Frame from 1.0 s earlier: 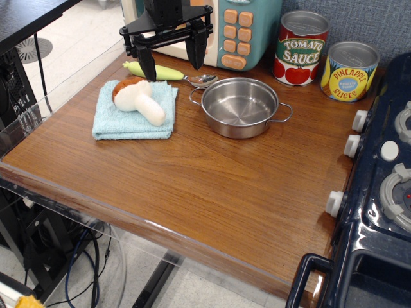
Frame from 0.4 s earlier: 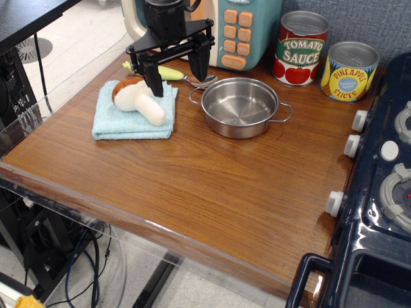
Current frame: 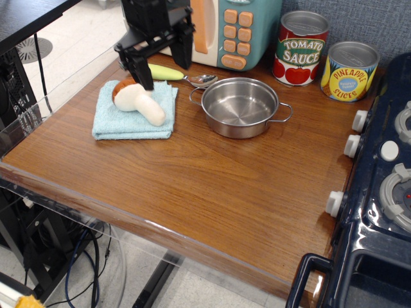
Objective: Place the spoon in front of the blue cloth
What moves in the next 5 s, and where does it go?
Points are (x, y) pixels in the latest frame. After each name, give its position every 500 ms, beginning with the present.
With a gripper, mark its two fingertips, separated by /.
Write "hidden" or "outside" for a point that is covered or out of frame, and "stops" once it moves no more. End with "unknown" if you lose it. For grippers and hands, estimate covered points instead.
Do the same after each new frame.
spoon with yellow-green handle: (169, 74) (169, 74) (169, 74) (170, 74) (171, 73) (169, 74) (166, 69) (160, 48) (143, 33) (118, 68) (105, 129)
black robot gripper: (148, 89)/(185, 68) (135, 67)/(164, 42) (121, 61)/(146, 37) (122, 74)/(144, 55) (124, 80)/(143, 66) (127, 75)/(141, 65) (125, 65)/(137, 55) (120, 38)/(132, 27) (95, 22)/(111, 9) (68, 52)/(86, 37) (57, 108)/(76, 96)

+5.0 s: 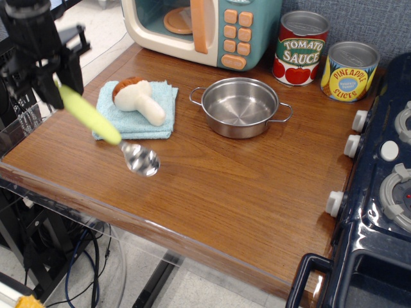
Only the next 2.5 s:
spoon with yellow-green handle: (105, 129) (118, 155) (126, 163) stops
black robot gripper: (57, 108)/(76, 96) (72, 138)/(90, 126) (78, 153)/(94, 141) (73, 161)/(100, 143) (65, 141)/(97, 116) (61, 118)/(97, 90)

